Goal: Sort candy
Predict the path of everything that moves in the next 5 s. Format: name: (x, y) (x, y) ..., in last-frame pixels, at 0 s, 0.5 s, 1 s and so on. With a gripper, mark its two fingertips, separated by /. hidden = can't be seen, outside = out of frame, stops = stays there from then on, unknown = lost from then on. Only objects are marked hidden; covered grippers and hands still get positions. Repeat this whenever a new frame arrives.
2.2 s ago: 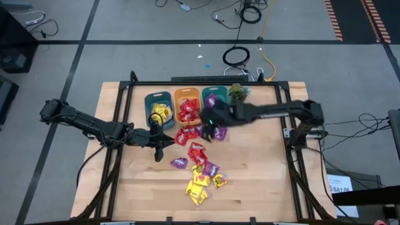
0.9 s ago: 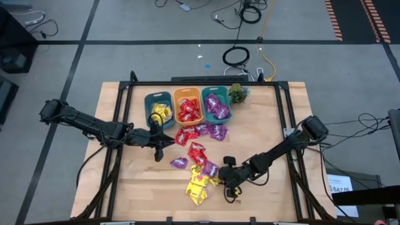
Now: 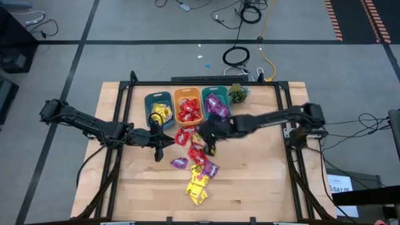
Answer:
yellow candy packet: (199, 138) (163, 111) (159, 113) stops
robot's left gripper: (175, 140)/(175, 143) (167, 146)/(167, 148) (163, 149)/(164, 151) (165, 149)/(165, 152) (166, 148)/(167, 151) (160, 142)/(160, 145) (163, 139)/(163, 141) (164, 136)/(164, 139) (164, 136)/(164, 139) (163, 132)/(164, 139) (168, 144)/(170, 151)
robot's right gripper: (201, 137)/(201, 137) (169, 115)/(169, 115) (156, 111)/(158, 106) (164, 115)/(166, 107) (174, 122)/(175, 115) (200, 129)/(202, 123) (221, 146)/(223, 140) (225, 149)/(227, 143) stops

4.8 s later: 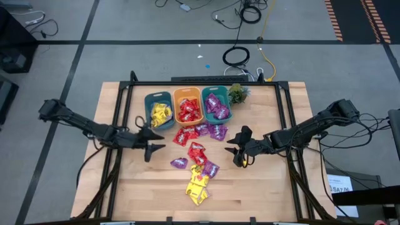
yellow candy packet: (159, 113) (159, 113) (159, 113) (159, 113) (159, 113) (159, 113) (159, 113) (159, 112) (157, 111) (150, 119) (149, 121)
purple candy packet: (179, 163) (179, 163) (181, 162) (182, 161) (205, 122) (221, 103) stops
blue plastic basket: (159, 111) (159, 111) (159, 111) (159, 111) (159, 111) (159, 111) (159, 111) (159, 111) (157, 111) (150, 117) (150, 119)
robot's left gripper: (165, 138)/(166, 146) (176, 152)/(177, 160) (184, 160)/(185, 167) (186, 161)/(186, 162) (204, 118)/(204, 119) (219, 94)/(221, 97) (217, 96)/(219, 100) (194, 116)/(196, 120) (184, 130)/(187, 134) (183, 133)/(186, 137) (184, 135)/(185, 137)

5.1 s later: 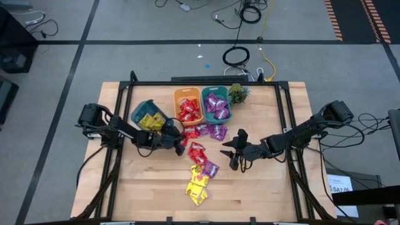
yellow candy packet: (149, 121) (153, 126) (155, 127) stops
red candy packet: (183, 139) (184, 139) (186, 128) (188, 119) (190, 113) (193, 106) (194, 103) stops
robot's left gripper: (184, 137)/(185, 137) (185, 137)/(185, 137) (185, 133)/(185, 133) (189, 105)/(189, 105) (188, 95)/(190, 97) (171, 104)/(173, 106) (149, 121)/(150, 121) (143, 111)/(144, 112) (141, 108)/(145, 110) (144, 109)/(148, 111) (140, 103)/(144, 105)

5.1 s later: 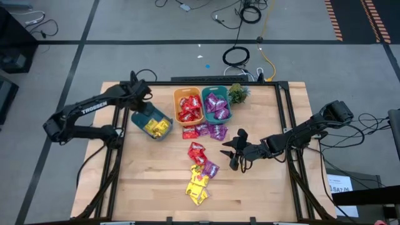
blue plastic basket: (152, 121) (152, 121) (156, 117) (154, 118) (158, 115) stops
robot's left gripper: (138, 106)/(142, 108) (137, 112)/(138, 114) (146, 101)/(147, 101) (149, 103)/(149, 103) (151, 99)/(151, 99) (152, 99)/(152, 100) (153, 100)/(153, 100) (152, 98)/(153, 101) (153, 95)/(154, 97) (164, 118)/(165, 120) (169, 140)/(169, 142)

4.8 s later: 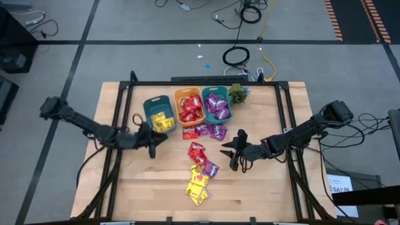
purple candy packet: (217, 131) (217, 131) (217, 131) (217, 131) (217, 130) (217, 125) (218, 113) (219, 101) (216, 108) (216, 112) (216, 112)
robot's left gripper: (168, 135)/(168, 137) (169, 146)/(170, 149) (172, 151)/(173, 154) stops
robot's right gripper: (220, 150)/(221, 145) (220, 136)/(222, 133) (221, 135)/(225, 131) (220, 129)/(228, 125) (218, 134)/(224, 128) (220, 133)/(220, 132) (220, 126)/(220, 126) (219, 103)/(219, 103) (214, 100)/(220, 96) (218, 125)/(223, 116) (220, 140)/(225, 133)

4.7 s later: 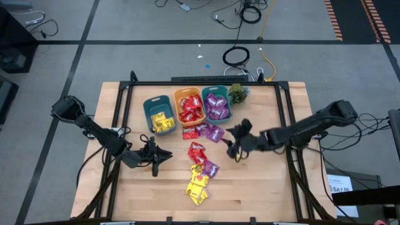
purple candy packet: (215, 134) (215, 134) (213, 135) (212, 134) (219, 108) (219, 104) (217, 110) stops
robot's right gripper: (221, 137)/(225, 129) (216, 140)/(221, 133) (213, 141)/(216, 139) (215, 144)/(215, 144) (219, 108)/(219, 108) (217, 105)/(221, 102) (208, 118)/(212, 109) (207, 146)/(208, 136) (194, 157)/(195, 147) (191, 153)/(193, 146) (192, 151)/(193, 150)

